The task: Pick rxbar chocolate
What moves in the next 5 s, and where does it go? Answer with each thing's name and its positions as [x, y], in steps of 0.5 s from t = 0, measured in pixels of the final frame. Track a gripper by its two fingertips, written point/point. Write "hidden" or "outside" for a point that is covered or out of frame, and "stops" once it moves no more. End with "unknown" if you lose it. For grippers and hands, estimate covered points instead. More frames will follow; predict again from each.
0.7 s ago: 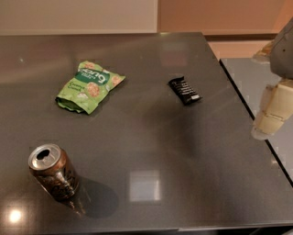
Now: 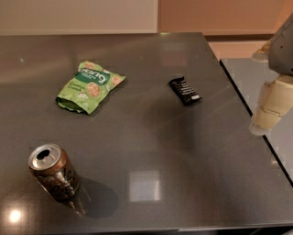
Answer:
robot gripper: [256, 131]/[254, 58] [242, 120]/[250, 60] [228, 110]/[246, 62] [208, 103]/[234, 63] [193, 98]/[225, 66] [181, 95]/[218, 68] [175, 96]/[214, 71] [171, 98]/[210, 74] [172, 98]/[203, 80] [176, 96]/[194, 87] [180, 91]/[190, 86]

